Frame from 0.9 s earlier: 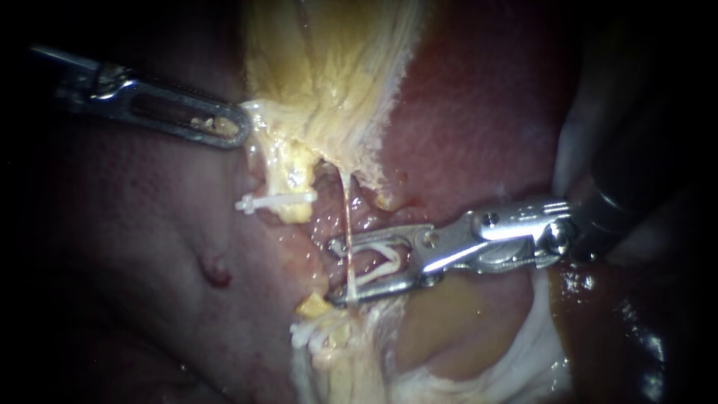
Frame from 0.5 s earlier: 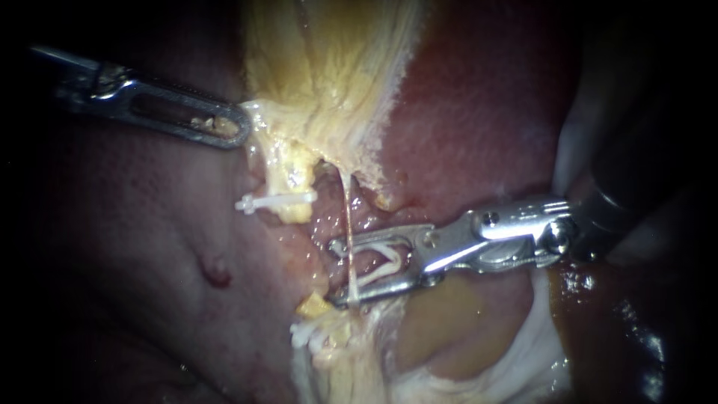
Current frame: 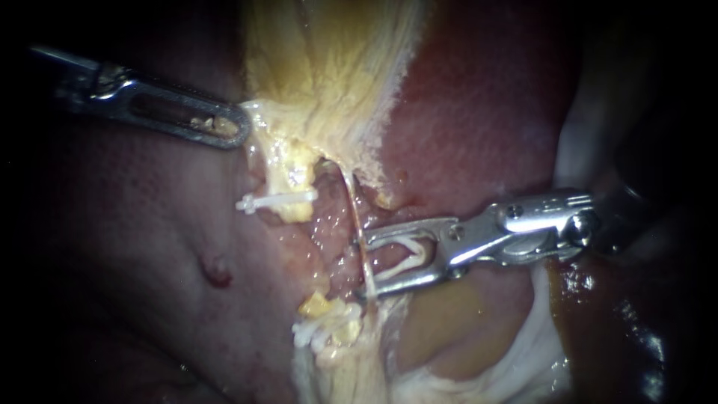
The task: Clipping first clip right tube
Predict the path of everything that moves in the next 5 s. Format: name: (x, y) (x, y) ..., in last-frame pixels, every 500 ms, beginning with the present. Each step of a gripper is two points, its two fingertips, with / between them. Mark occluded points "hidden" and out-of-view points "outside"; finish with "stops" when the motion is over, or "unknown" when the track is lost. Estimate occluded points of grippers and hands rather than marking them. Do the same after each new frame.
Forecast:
white plastic clip: (395, 257) (405, 255) (386, 256) (374, 258) (363, 269) (359, 278) (363, 295) (364, 307) (359, 306) (350, 304) (342, 302)
thin reddish tube: (360, 235) (355, 235) (354, 235) (353, 235) (353, 235) (352, 236) (352, 239) (351, 240) (349, 239) (345, 238) (341, 237)
right gripper: (357, 239)/(356, 295) (367, 236)/(371, 292) (349, 237)/(352, 292) (338, 238)/(337, 295) (328, 250)/(329, 307) (324, 259)/(324, 317) (322, 279)/(329, 338) (319, 292)/(332, 352) (313, 291)/(326, 351) (304, 287)/(318, 347) (296, 283)/(310, 343)

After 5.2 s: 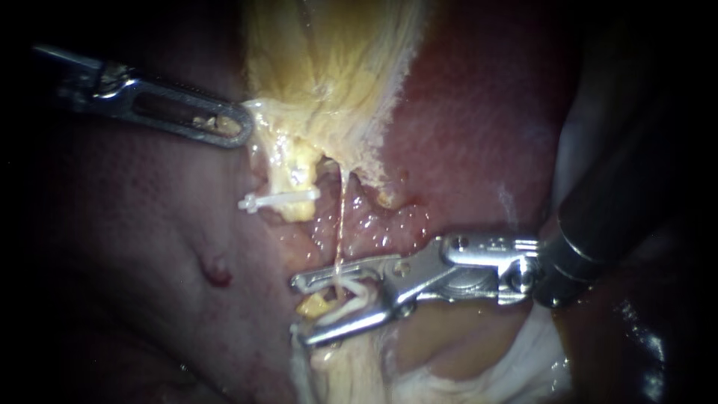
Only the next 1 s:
white plastic clip: (339, 301) (340, 293) (341, 284)
right gripper: (293, 282)/(306, 341) (294, 282)/(303, 322) (296, 283)/(299, 302)

